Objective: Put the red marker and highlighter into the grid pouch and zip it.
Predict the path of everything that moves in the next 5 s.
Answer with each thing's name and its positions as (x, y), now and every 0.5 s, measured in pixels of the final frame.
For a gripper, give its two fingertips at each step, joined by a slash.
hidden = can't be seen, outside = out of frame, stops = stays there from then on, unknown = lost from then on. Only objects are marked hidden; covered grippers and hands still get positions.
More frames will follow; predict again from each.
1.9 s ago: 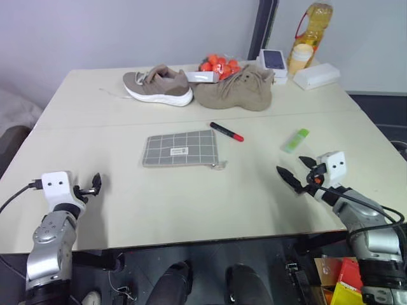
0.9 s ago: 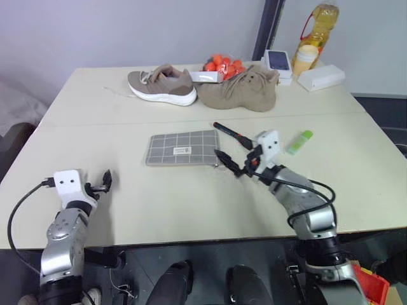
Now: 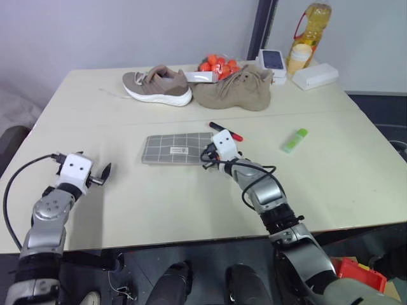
gray grid pouch: (179, 149) (177, 149) (173, 146) (169, 144) (169, 153) (172, 154) (177, 146) (180, 141) (184, 139) stops
red and black marker: (226, 132) (224, 131) (220, 131) (216, 131) (219, 131) (221, 131) stops
green highlighter: (294, 140) (293, 139) (289, 138) (285, 136) (287, 137) (289, 138) (289, 138) (289, 138) (289, 138) (290, 138) (292, 139)
left gripper: (82, 151)/(111, 163) (135, 135)/(144, 164) (141, 143)/(145, 162) (148, 152)/(146, 159) (152, 166)/(151, 170) (156, 168)/(155, 171) (157, 161)/(158, 165) (158, 157)/(159, 161) (163, 156)/(165, 160) (166, 156)/(167, 159) (163, 154)/(164, 158)
right gripper: (204, 151)/(207, 146) (202, 151)/(204, 146) (203, 148)/(205, 144) (204, 146)/(207, 142) (203, 146)/(205, 142) (204, 147)/(206, 143) (206, 146)/(218, 138) (209, 143)/(218, 138) (191, 150)/(193, 147) (168, 158)/(170, 155) (171, 157)/(175, 151)

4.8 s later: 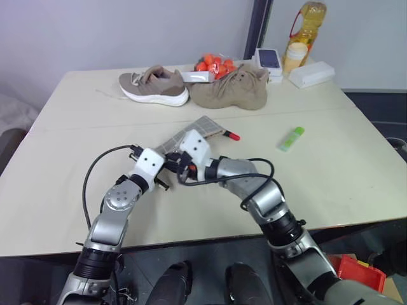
gray grid pouch: (188, 137) (180, 136) (171, 135) (164, 134) (165, 135) (169, 137) (177, 139) (182, 141) (186, 142) (186, 142) (191, 146)
red and black marker: (223, 131) (223, 128) (222, 126) (222, 127) (219, 134) (214, 137) (213, 139) (213, 143) (215, 149) (219, 156) (213, 158)
left gripper: (166, 155)/(167, 158) (158, 153)/(160, 157) (150, 152)/(152, 156) (143, 151)/(146, 155) (145, 151)/(148, 155) (150, 153)/(152, 157) (155, 156)/(159, 159) (159, 157)/(162, 161) (162, 158)/(165, 161) (163, 158)/(166, 161) (168, 162)/(170, 165)
right gripper: (162, 161)/(165, 154) (185, 152)/(189, 146) (209, 143)/(213, 138) (229, 139)/(234, 134) (228, 146)/(232, 141) (224, 148)/(229, 142) (224, 150)/(229, 144) (224, 153)/(229, 147) (227, 159)/(231, 152) (231, 165)/(235, 157) (226, 166)/(229, 158)

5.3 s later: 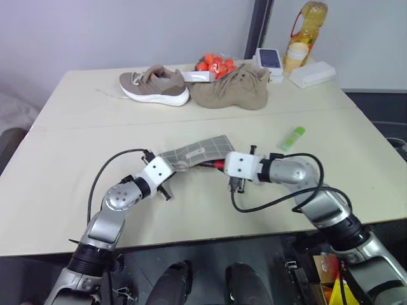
gray grid pouch: (196, 153) (193, 147) (190, 140) (190, 139) (190, 139) (190, 139) (195, 143) (203, 146) (206, 136) (213, 135) (212, 142)
red and black marker: (203, 163) (197, 157) (191, 151) (190, 148) (190, 148) (190, 147) (199, 150) (210, 154) hidden hidden hidden
green highlighter: (292, 139) hidden hidden (290, 137) (266, 139) (230, 150) (221, 157) (216, 159) hidden hidden hidden
left gripper: (174, 167)/(176, 171) (171, 162)/(173, 166) (168, 158)/(170, 162) (168, 157)/(170, 161) (168, 156)/(170, 160) (167, 156)/(170, 159) (172, 159)/(175, 163) (180, 159)/(183, 162) (183, 146)/(186, 149) (187, 142)/(189, 146) (189, 149)/(190, 152)
right gripper: (218, 168)/(219, 161) (238, 154)/(253, 144) (259, 139)/(286, 128) (279, 139)/(296, 137) (265, 146)/(273, 142) (234, 159)/(240, 148) (228, 166)/(233, 155) (221, 165)/(227, 150) (211, 162)/(220, 137) (187, 155)/(201, 126) (187, 157)/(193, 136)

